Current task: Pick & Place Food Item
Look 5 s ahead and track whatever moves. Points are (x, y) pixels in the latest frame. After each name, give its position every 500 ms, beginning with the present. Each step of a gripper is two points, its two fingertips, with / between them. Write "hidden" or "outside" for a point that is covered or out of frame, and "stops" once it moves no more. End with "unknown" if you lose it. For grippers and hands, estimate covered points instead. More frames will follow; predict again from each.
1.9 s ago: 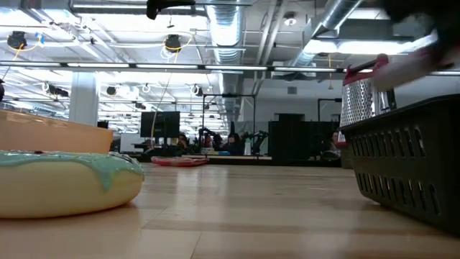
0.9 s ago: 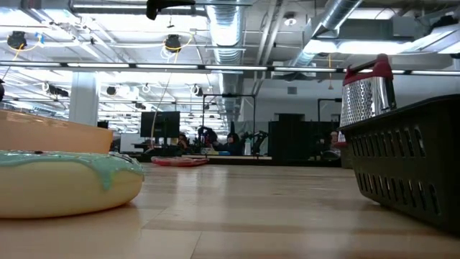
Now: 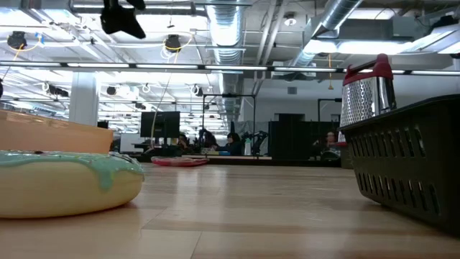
red snack packet: (180, 161) (180, 161) (180, 161) (180, 161) (180, 161) (180, 161) (179, 161) (179, 160) (183, 126) (129, 68) (53, 64)
robot's left gripper: (144, 39)/(145, 12) (138, 73)/(154, 55) (186, 77)/(201, 60) (165, 57)/(172, 48) (174, 128)/(173, 137) (182, 152)/(177, 165) (184, 157)/(181, 167) (184, 165)/(184, 165) (184, 95)/(184, 95) (136, 26)/(136, 26) (57, 12)/(57, 12)
robot's right gripper: outside outside/(389, 19) outside/(351, 21) (268, 15)/(276, 36) (285, 0)/(291, 20) (302, 0)/(309, 19) outside/(310, 17) outside/(311, 14) outside/(309, 0) stops

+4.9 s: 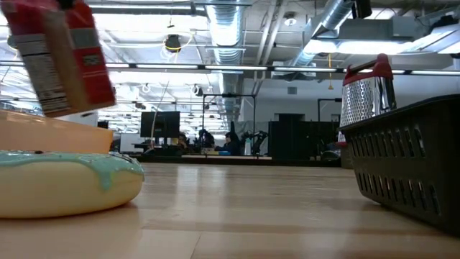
red snack packet: (61, 55) (22, 101) hidden hidden hidden hidden hidden hidden hidden hidden hidden
robot's left gripper: (70, 13)/(70, 13) (29, 64)/(29, 64) (6, 64)/outside (104, 68)/(117, 62) (98, 113)/(109, 115) (91, 132)/(104, 137) (80, 149)/(95, 152) (85, 140)/(101, 141) (83, 147)/(99, 149) (83, 158)/(100, 159) (104, 153)/(108, 153)
robot's right gripper: outside/(307, 1) outside/(308, 2) outside outside outside outside outside outside stops

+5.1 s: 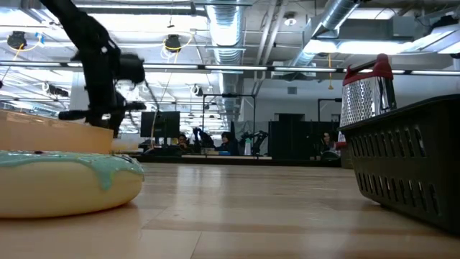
white-iced donut: (116, 145) (175, 55) (216, 15) hidden hidden (397, 49) (401, 48) (404, 47) hidden hidden hidden
robot's left gripper: (111, 146)/(114, 146) (171, 72)/(173, 70) (212, 33)/(213, 28) outside outside (356, 87)/(366, 80) (346, 93)/(376, 69) (344, 71)/(383, 33) (330, 47)/(364, 10) outside outside

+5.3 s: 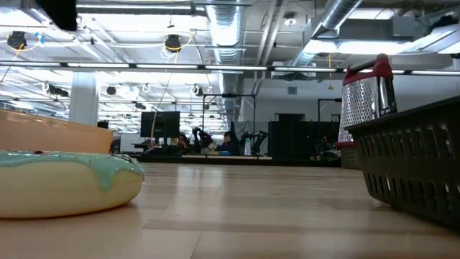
green-iced donut: (59, 184) (59, 184) (60, 185) (62, 185) (155, 106) (227, 27) (247, 1) (247, 0) (247, 0) (262, 0) (344, 10)
robot's left gripper: (67, 30)/outside (10, 69)/(7, 40) (76, 133)/(70, 111) (73, 187)/(65, 174) (136, 136)/(138, 131) (224, 24)/(227, 16) (238, 5)/outside (240, 3)/outside (240, 3)/outside outside outside
robot's right gripper: outside outside outside outside outside outside outside/(294, 5) outside/(267, 27) outside/(263, 16) outside outside/(391, 3)

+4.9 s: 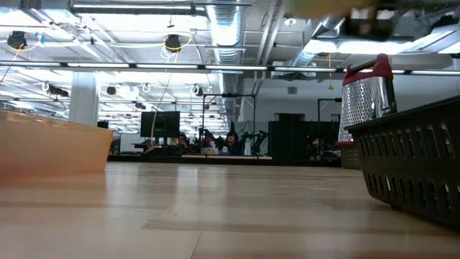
green-iced donut: (325, 1) (418, 44) (457, 90) (457, 105) (452, 132) (449, 151) stops
robot's right gripper: outside outside outside outside outside outside (409, 54)/(398, 59) (362, 106)/(371, 109) (375, 145)/(392, 146) (384, 157)/(403, 157) (392, 176)/(413, 176)

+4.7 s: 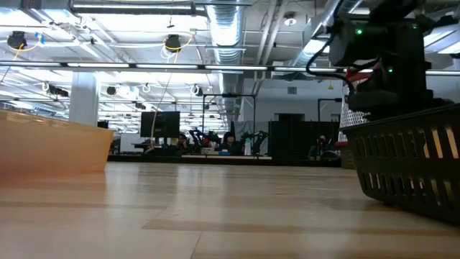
blue-iced donut: hidden hidden hidden (355, 6) (377, 12) (399, 19) (419, 23) (428, 18) (434, 33) (411, 86) (411, 86)
robot's right gripper: (394, 167)/(414, 166) (396, 181)/(417, 180) (381, 165)/(388, 167) outside/(341, 4) outside/(366, 4) outside/(387, 20) outside/(403, 28) outside/(427, 25) outside outside outside

